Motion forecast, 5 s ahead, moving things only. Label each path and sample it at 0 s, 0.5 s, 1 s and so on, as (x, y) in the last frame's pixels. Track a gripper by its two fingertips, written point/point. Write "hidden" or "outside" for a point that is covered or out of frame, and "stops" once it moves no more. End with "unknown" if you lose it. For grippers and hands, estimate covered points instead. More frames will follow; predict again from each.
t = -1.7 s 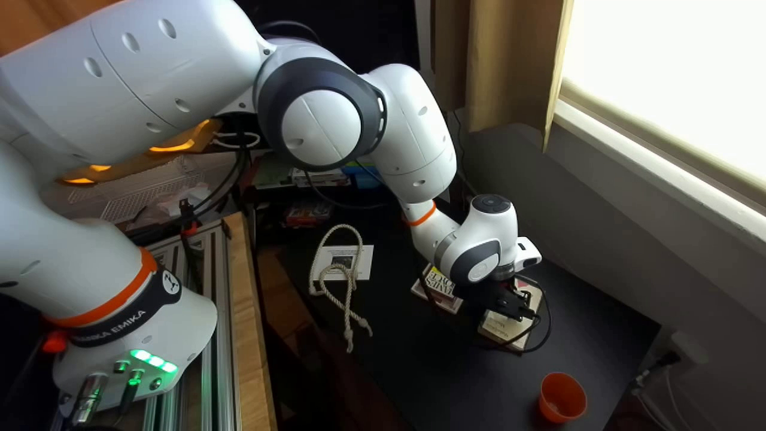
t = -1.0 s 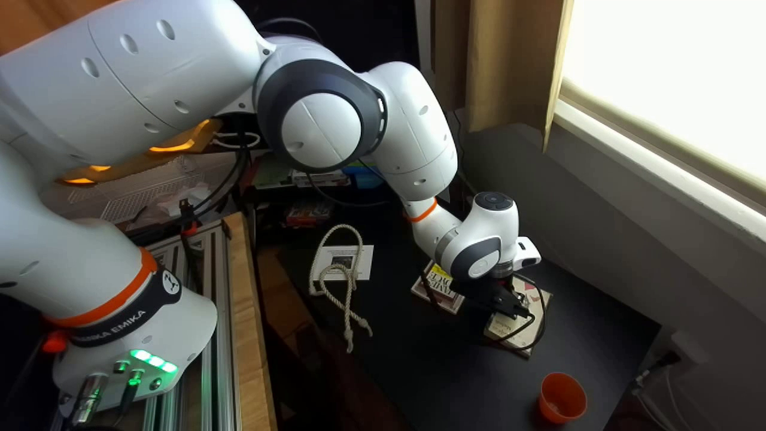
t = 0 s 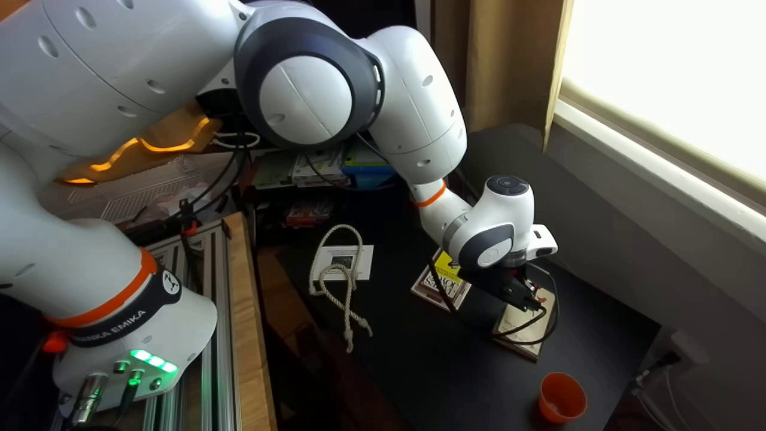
cream paperback book: (524, 321) (524, 321) (524, 321) (524, 321) (525, 321) (527, 324) (530, 328) (532, 329) (533, 320) (535, 304) (532, 277)
gripper: (509, 300)/(508, 300) (513, 297)/(508, 295) (526, 284)/(504, 269) (536, 289)/(508, 267) (539, 295)/(514, 275) (534, 293)/(524, 286) (531, 290)/(530, 290) (533, 289)/(533, 289) (543, 277)/(542, 277) (552, 263)/(551, 263) (552, 239)/(552, 238)

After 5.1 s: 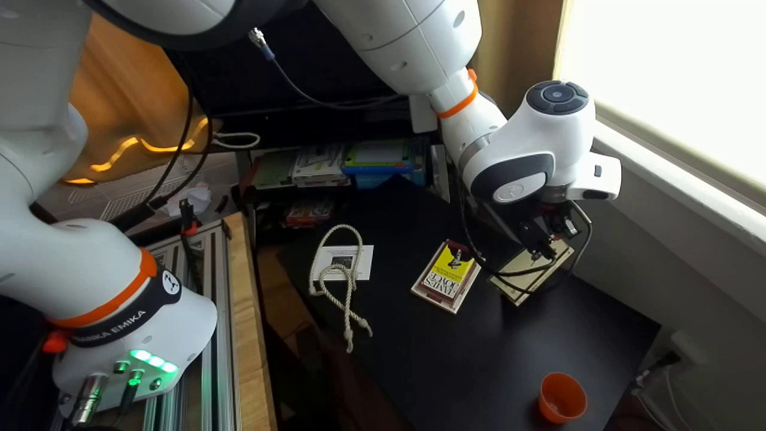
cream paperback book: (530, 268) (521, 254) (488, 245) (456, 239) (441, 242) (442, 246) (447, 253) (451, 259) stops
gripper: (551, 232)/(551, 232) (542, 215)/(541, 214) (511, 205)/(511, 205) (477, 201)/(476, 201) (458, 204)/(458, 203) (458, 209)/(458, 208) (464, 214)/(464, 213) (461, 222)/(460, 222) (469, 225)/(469, 225) stops

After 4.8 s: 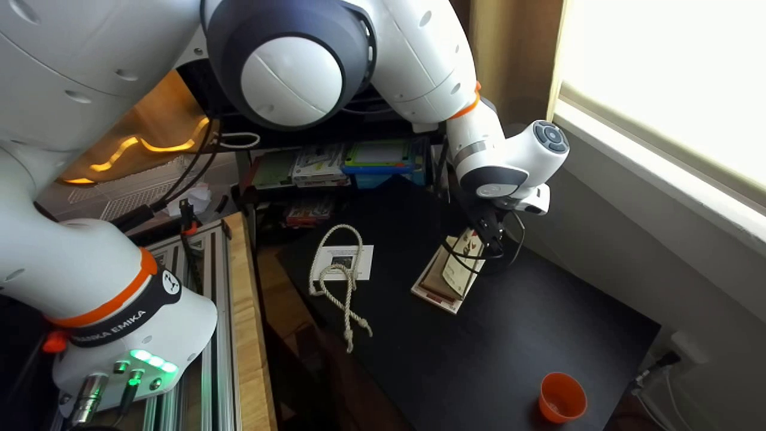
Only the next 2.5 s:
gripper: (474, 228)/(473, 228) (470, 229)/(470, 229) (471, 228)/(471, 228) (476, 233)/(472, 222) (480, 241)/(470, 213) (480, 254)/(463, 224)

